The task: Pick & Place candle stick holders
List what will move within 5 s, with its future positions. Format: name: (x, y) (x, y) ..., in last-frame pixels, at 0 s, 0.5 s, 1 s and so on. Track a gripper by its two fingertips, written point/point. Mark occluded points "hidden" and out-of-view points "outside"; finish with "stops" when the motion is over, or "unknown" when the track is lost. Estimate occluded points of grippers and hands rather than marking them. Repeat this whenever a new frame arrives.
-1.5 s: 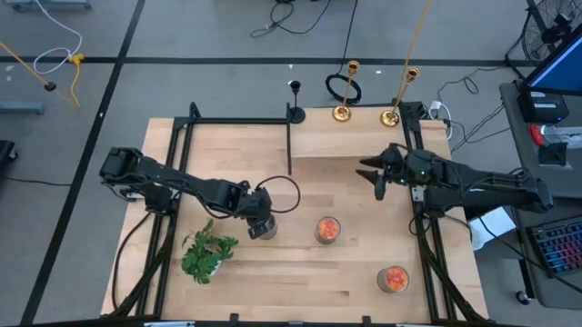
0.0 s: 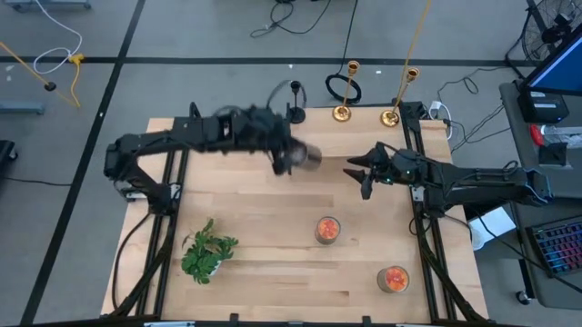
glass candle jar with gray contents: (306, 157) (307, 149) (308, 140) (308, 136) (307, 136) stops
robot's left gripper: (296, 142)/(296, 142) (298, 123)/(298, 123) (294, 122)/(294, 122) (299, 123)/(299, 124) (299, 123)/(300, 124) (301, 121)/(302, 123) (303, 117)/(304, 119) (284, 129)/(284, 132) (269, 165)/(269, 167) stops
robot's right gripper: (344, 168)/(347, 160) (343, 166)/(346, 158) (343, 167)/(346, 158) (327, 161)/(331, 152) (318, 147)/(324, 139) (317, 142)/(322, 135) (318, 150)/(324, 142) (330, 203)/(330, 193) (327, 225)/(328, 215) (328, 221)/(329, 212) (330, 212)/(331, 211)

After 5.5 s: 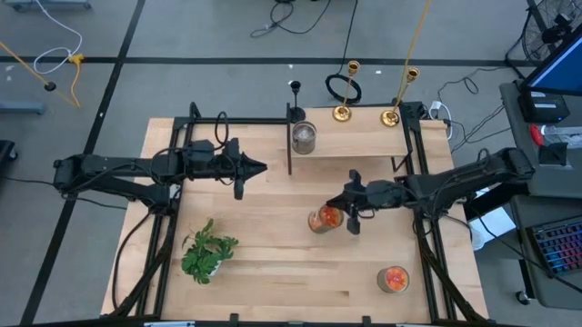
glass candle jar with orange contents: (326, 219) (336, 153) (339, 139) (342, 135) (345, 138) stops
robot's right gripper: (327, 202)/(327, 202) (343, 139)/(343, 139) (349, 120)/(349, 120) (351, 121)/(351, 121) (351, 123)/(352, 122) (350, 121)/(353, 117) (360, 166)/(363, 160) (379, 231)/(382, 225) (392, 264)/(396, 260) (394, 269)/(398, 265) (397, 261)/(399, 258)

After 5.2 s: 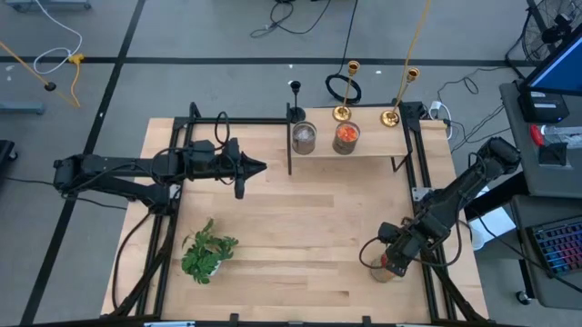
glass candle jar with orange contents: (387, 267) (367, 249) (356, 177) (387, 153) (388, 145) (389, 138) stops
robot's left gripper: (266, 166)/(266, 168) (266, 165)/(267, 168) (266, 166)/(267, 168) (266, 166)/(266, 168) (266, 166)/(266, 168) (266, 166)/(266, 168) (266, 166)/(266, 168) (266, 166)/(266, 168) (266, 166)/(267, 168) (264, 162)/(264, 165) (235, 158)/(235, 161)
robot's right gripper: (394, 255)/(394, 255) (377, 237)/(377, 237) (374, 169)/(374, 169) (400, 142)/(400, 142) (405, 134)/(405, 134) (401, 128)/(401, 128) (405, 128)/(405, 127) (401, 129)/(403, 128) (402, 127)/(407, 124) (408, 128)/(412, 125) (397, 147)/(398, 145)

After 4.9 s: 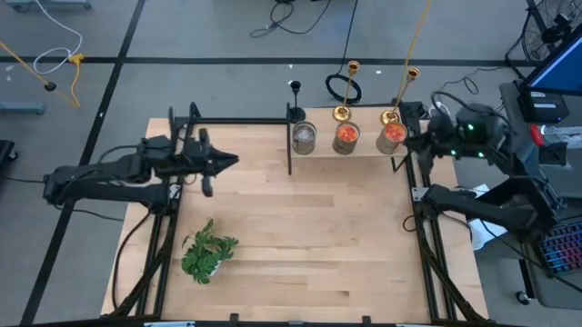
robot's left gripper: (240, 158)/(240, 161) (234, 156)/(234, 159) (228, 149)/(229, 151) (237, 171)/(237, 173) (238, 179)/(238, 182) (227, 180)/(227, 182) stops
robot's right gripper: (402, 142)/(404, 140) (373, 166)/(373, 166) (358, 187)/(358, 186) (355, 204)/(355, 204) (360, 206)/(360, 206) stops

